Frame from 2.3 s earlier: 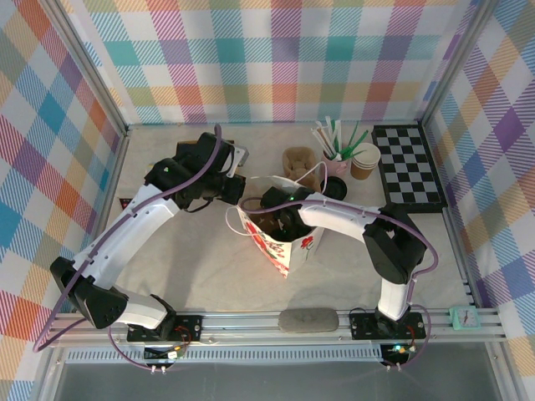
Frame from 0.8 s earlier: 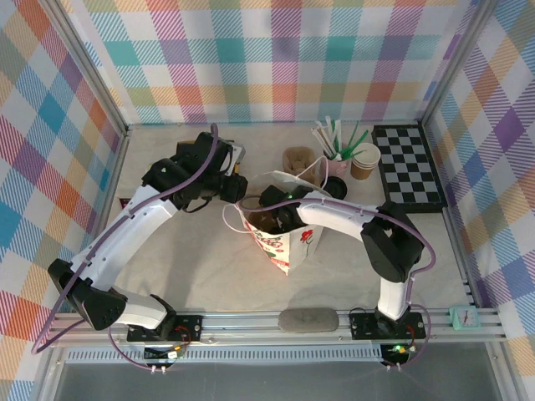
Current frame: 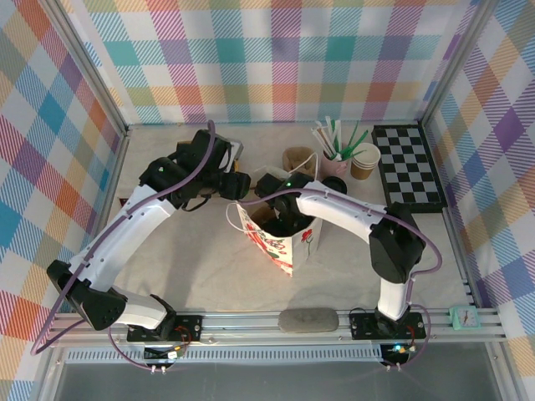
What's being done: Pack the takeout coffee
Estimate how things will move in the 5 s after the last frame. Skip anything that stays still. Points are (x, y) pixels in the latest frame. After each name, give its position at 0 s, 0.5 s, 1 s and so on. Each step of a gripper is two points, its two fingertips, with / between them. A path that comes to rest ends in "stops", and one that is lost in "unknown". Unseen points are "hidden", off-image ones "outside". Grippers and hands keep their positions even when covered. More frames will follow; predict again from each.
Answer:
robot's left gripper: (226, 179)/(244, 184) (218, 169)/(243, 175) (207, 165)/(241, 172) (201, 160)/(237, 166) (197, 160)/(233, 166) (196, 159)/(231, 165) (197, 166)/(232, 170) (192, 179)/(223, 175) (189, 191)/(212, 179) (191, 202)/(212, 191) (187, 207)/(208, 196)
robot's right gripper: (274, 245)/(303, 235) (272, 237)/(301, 225) (270, 231)/(300, 218) (269, 226)/(300, 212) (269, 222)/(300, 206) (272, 211)/(304, 195) (286, 202)/(320, 184) (330, 178)/(366, 172) (345, 169)/(373, 171) (360, 160)/(379, 166) (364, 146)/(379, 153)

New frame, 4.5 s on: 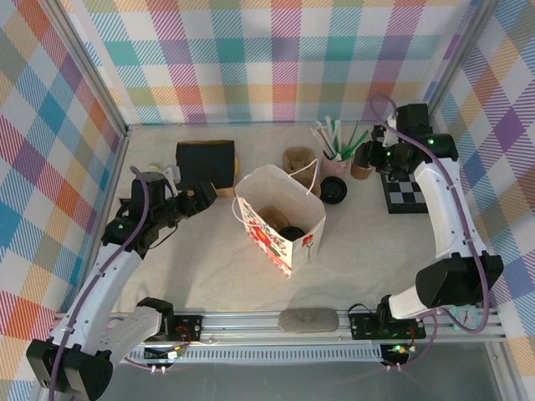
green straw: (350, 150) (350, 150) (350, 150) (348, 150) (346, 150) (340, 146) (341, 141) (345, 137) (342, 136) (338, 135) (324, 141)
robot's left gripper: (191, 202)/(212, 190) (187, 207)/(208, 196) (186, 211)/(207, 200) (183, 215)/(205, 204) (180, 216)/(202, 205) (180, 214)/(202, 203) (179, 213)/(201, 203) (179, 212)/(200, 202) stops
robot's right gripper: (359, 161)/(379, 167) (364, 146)/(379, 153) (352, 142)/(364, 148) (344, 147)/(353, 151) (347, 148)/(349, 148) (347, 138)/(349, 138) (349, 132)/(351, 132) (351, 129)/(353, 128) (356, 129)/(358, 129) (352, 130)/(354, 130) (353, 137)/(354, 137)

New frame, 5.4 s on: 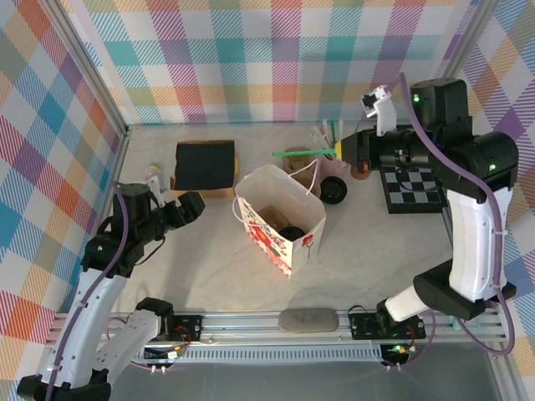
green straw: (306, 152) (286, 176) (277, 186) (270, 191) (267, 195) (266, 200) hidden hidden hidden hidden hidden
robot's left gripper: (179, 208)/(200, 199) (179, 208)/(200, 199) (179, 208)/(200, 199) (179, 208)/(200, 199) (179, 208)/(199, 199) (178, 209)/(199, 200) (178, 209)/(199, 200) (178, 209)/(200, 200) (180, 210)/(201, 200) (182, 204)/(203, 194) (210, 213)/(227, 205)
robot's right gripper: (337, 148)/(338, 148) (304, 168)/(305, 168) (287, 175)/(288, 175) (275, 181)/(275, 180) (270, 186)/(271, 185) (268, 189)/(269, 189) (265, 191)/(267, 189) (259, 190)/(270, 183) (257, 187)/(272, 178) (282, 176)/(305, 164) (312, 185)/(330, 178)

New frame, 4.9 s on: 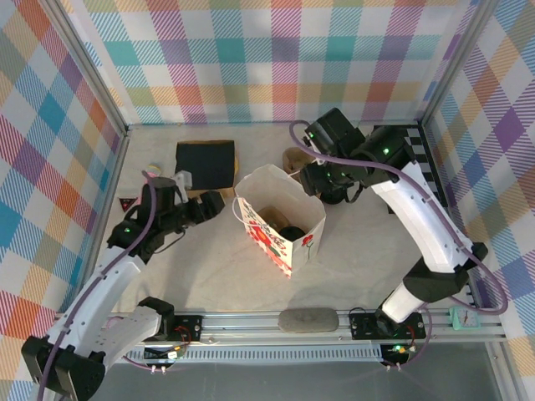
floral paper bag: (280, 218) (281, 217) (283, 216) (296, 212) (308, 214) stops
coffee cup with black lid: (290, 237) (290, 237) (292, 236) (302, 232) (320, 231) stops
brown pulp cup carrier: (279, 228) (279, 228) (281, 226) (292, 223) (305, 226) stops
robot's left gripper: (204, 208)/(222, 200) (228, 214)/(242, 206) (232, 213)/(246, 206) (226, 204)/(241, 198) (216, 183)/(234, 178) (222, 167)/(237, 164) (223, 162)/(233, 160) (225, 166)/(234, 165) (227, 165)/(235, 164) (228, 167)/(234, 166) (230, 166)/(231, 166)
robot's right gripper: (309, 181)/(329, 174) (314, 198)/(324, 195) (320, 194)/(320, 194) (333, 189)/(333, 188) (322, 191)/(345, 183) (347, 184)/(382, 176) (364, 192)/(394, 193) (362, 192)/(387, 193) (363, 194)/(386, 195) stops

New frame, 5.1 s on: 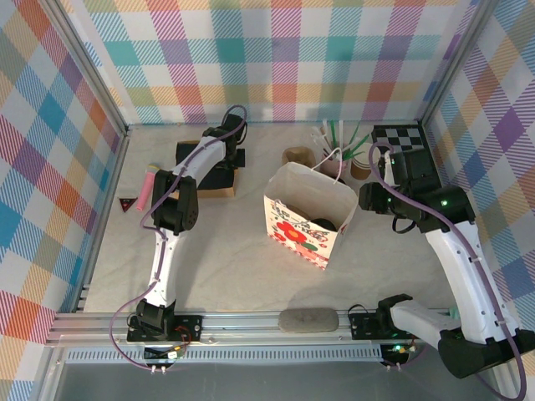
black napkin: (205, 165) (206, 165) (214, 162) (222, 158) (214, 155) (205, 149) (198, 146) (195, 146) (206, 156) (217, 166) (214, 165)
navy blue napkin: hidden hidden hidden (231, 156) (225, 156) (212, 148) (201, 145) (198, 146) (211, 153) (225, 160) (226, 160)
robot's left gripper: (230, 165)/(231, 165) (228, 154)/(228, 154) (236, 152)/(237, 151) (224, 144)/(225, 144) (223, 150)/(223, 149) (198, 129)/(198, 129) (178, 104)/(178, 104) (210, 141)/(210, 141) (225, 155)/(225, 155) (218, 157)/(224, 155) (214, 154)/(223, 151)
robot's right gripper: (365, 196)/(382, 197) (365, 196)/(381, 198) (364, 197)/(380, 198) (362, 197)/(377, 199) (360, 196)/(375, 197) (359, 196)/(373, 197) (356, 196)/(369, 197) stops

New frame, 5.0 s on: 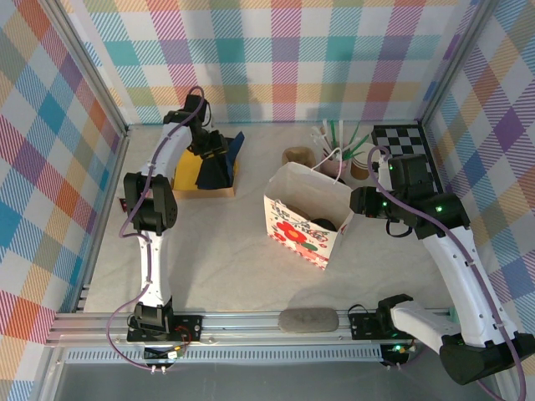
black napkin: (214, 165) (212, 165) (212, 165) (212, 164) (213, 164) (210, 160) (206, 151) (193, 134) (191, 116) (212, 108) (238, 95)
robot's left gripper: (214, 154)/(223, 151) (210, 165)/(218, 161) (214, 156)/(215, 156) (214, 157)/(221, 154) (219, 158)/(221, 158) (217, 161)/(218, 161) (198, 133)/(199, 133) (186, 126)/(187, 126) (184, 102)/(185, 102) (194, 95)/(195, 95) (228, 83)/(228, 82)
robot's right gripper: (354, 199)/(367, 200) (355, 199)/(368, 201) (355, 199)/(368, 201) (355, 199)/(368, 200) (356, 199)/(369, 200) (356, 199)/(369, 200) (355, 198)/(368, 199) (354, 198)/(367, 199) (352, 198)/(365, 199) (339, 201)/(359, 201) (322, 198)/(332, 188)

